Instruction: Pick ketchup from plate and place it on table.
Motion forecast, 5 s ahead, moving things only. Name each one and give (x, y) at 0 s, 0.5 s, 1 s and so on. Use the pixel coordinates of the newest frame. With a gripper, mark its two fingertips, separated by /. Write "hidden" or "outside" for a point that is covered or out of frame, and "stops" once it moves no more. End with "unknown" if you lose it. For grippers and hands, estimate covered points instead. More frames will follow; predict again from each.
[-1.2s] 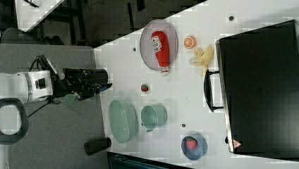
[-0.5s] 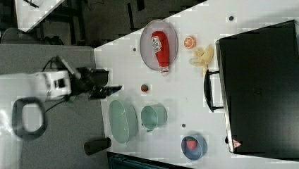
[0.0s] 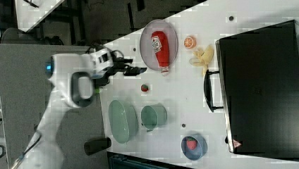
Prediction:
red ketchup bottle: (161, 51) (161, 51) (161, 51) (161, 51) (157, 52) (154, 53) (151, 58) (150, 74) (149, 90) (171, 95) (183, 98)
robot gripper: (147, 69)/(133, 61) (154, 63)/(143, 57) (162, 57)/(153, 53) (168, 52)/(161, 50) (166, 52)/(159, 51) (163, 53)/(156, 51) (161, 57)/(154, 55) (160, 73)/(153, 71) (160, 90)/(153, 87) (176, 95)/(168, 91) (176, 97)/(167, 91)

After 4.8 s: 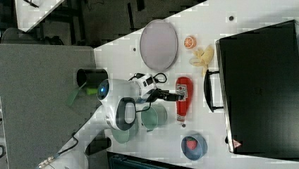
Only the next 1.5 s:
robot gripper: (185, 98)/(177, 94) (162, 96)/(152, 87) (139, 95)/(127, 80) (126, 94)/(114, 77)

